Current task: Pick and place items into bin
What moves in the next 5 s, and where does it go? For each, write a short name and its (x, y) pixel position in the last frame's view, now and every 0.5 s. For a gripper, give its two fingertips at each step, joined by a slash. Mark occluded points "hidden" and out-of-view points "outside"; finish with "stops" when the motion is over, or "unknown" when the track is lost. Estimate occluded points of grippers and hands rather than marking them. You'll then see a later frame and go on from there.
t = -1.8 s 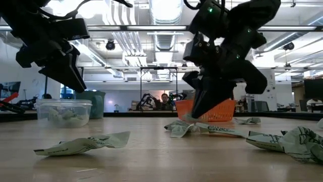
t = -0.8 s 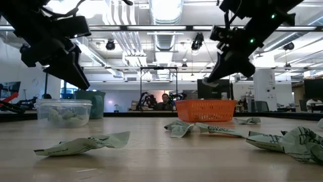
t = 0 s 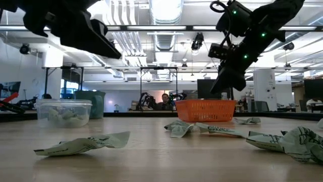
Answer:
crumpled paper scrap: (181, 126) (181, 126) (181, 126) (181, 126) (181, 126) (182, 127) (183, 127) (180, 116) (161, 103) (132, 92) (101, 89)
robot's left gripper: (119, 57)/(115, 57) (141, 70)/(137, 73) (162, 91)/(159, 95) (171, 108)/(168, 112) (170, 115)/(167, 117) (173, 128)/(170, 131) (170, 130)/(169, 131) (167, 123)/(167, 123) (151, 102)/(151, 102) (125, 92)/(125, 92) (89, 86)/(89, 86)
robot's right gripper: (211, 93)/(212, 92) (209, 85)/(209, 81) (215, 66)/(213, 64) (220, 51)/(218, 50) (221, 50)/(219, 50) (221, 51)/(219, 50) (222, 52)/(220, 52) (222, 53)/(221, 53) (224, 56)/(222, 56) (225, 58)/(223, 57) (226, 59)/(224, 58)

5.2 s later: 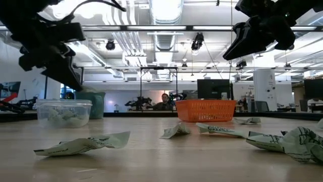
crumpled paper scrap: (89, 89) (80, 95) (71, 102) (69, 108) stops
robot's left gripper: (80, 88)/(80, 88) (69, 92)/(69, 92) (63, 99)/(63, 99) (65, 98)/(64, 98) (69, 91)/(67, 91) (94, 63)/(91, 61) (100, 55)/(96, 52) stops
robot's right gripper: (226, 59)/(224, 59) (226, 60)/(224, 59) (226, 60)/(224, 59) (226, 61)/(225, 60) (246, 75)/(244, 75) (260, 95)/(258, 95) (260, 103)/(255, 102) (254, 109)/(251, 109) (256, 112)/(252, 112) (254, 125)/(250, 123) (252, 126)/(249, 124)

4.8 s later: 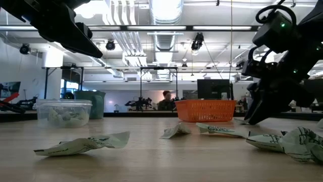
twisted paper scrap: (248, 121) (251, 120) (243, 100) (220, 71) (213, 90) hidden hidden hidden hidden hidden hidden
robot's left gripper: (100, 55)/(96, 53) (100, 55)/(96, 53) (100, 56)/(96, 53) (109, 41)/(105, 38) (110, 39)/(106, 36) (110, 40)/(106, 37) (119, 73)/(111, 73) (119, 79)/(107, 78) (94, 100)/(74, 100) (105, 115)/(82, 118) (110, 136)/(70, 143)
robot's right gripper: (252, 127)/(248, 124) (253, 124)/(252, 124) (245, 104)/(245, 104) (219, 75)/(219, 75) (212, 93)/(212, 93) (209, 96)/(209, 95) (211, 90)/(211, 88) (226, 77)/(223, 76) (230, 68)/(226, 68) (231, 69)/(226, 69) (232, 71)/(227, 71)

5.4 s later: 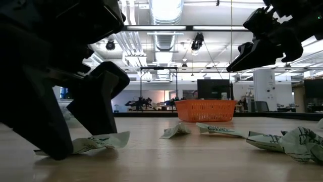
long printed paper scrap: (85, 144) (89, 140) (94, 136) (99, 101) (90, 75) (73, 80) (69, 100) (68, 112) stops
robot's left gripper: (110, 152)/(72, 163) (101, 149)/(85, 154) (102, 138)/(96, 140) (106, 106)/(106, 106) (92, 71)/(92, 71) (74, 82)/(74, 82) (75, 82)/(74, 84) (77, 79)/(75, 82) stops
robot's right gripper: (232, 71)/(227, 71) (232, 71)/(227, 71) (232, 72)/(228, 72) (232, 73)/(228, 73) (232, 73)/(228, 73) (232, 73)/(228, 73) (232, 73)/(229, 73) (258, 76)/(250, 79) (308, 98)/(300, 103) (322, 110)/(318, 113) outside

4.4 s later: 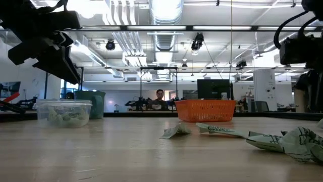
robot's right gripper: (322, 107)/(316, 111) outside outside outside outside outside outside outside outside outside outside

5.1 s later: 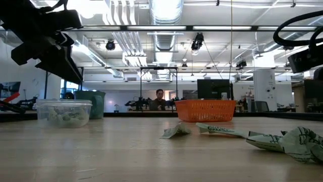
pale crumpled paper scrap: hidden (322, 122) (297, 104) (253, 72) (225, 68) (209, 81) (205, 88) hidden hidden hidden hidden
robot's left gripper: (80, 78)/(79, 81) (80, 78)/(79, 81) (80, 78)/(79, 81) (80, 78)/(79, 81) (80, 78)/(79, 81) (81, 78)/(79, 81) (81, 78)/(80, 80) (83, 77)/(81, 79) (95, 68)/(93, 70) (133, 50)/(126, 52) (168, 87)/(161, 91)
robot's right gripper: outside outside outside (255, 78)/(254, 77) (223, 67)/(223, 66) (206, 82)/(206, 82) (205, 91)/(205, 90) (204, 92)/(205, 90) (204, 92)/(204, 90) (211, 74)/(210, 73) (229, 62)/(227, 61)

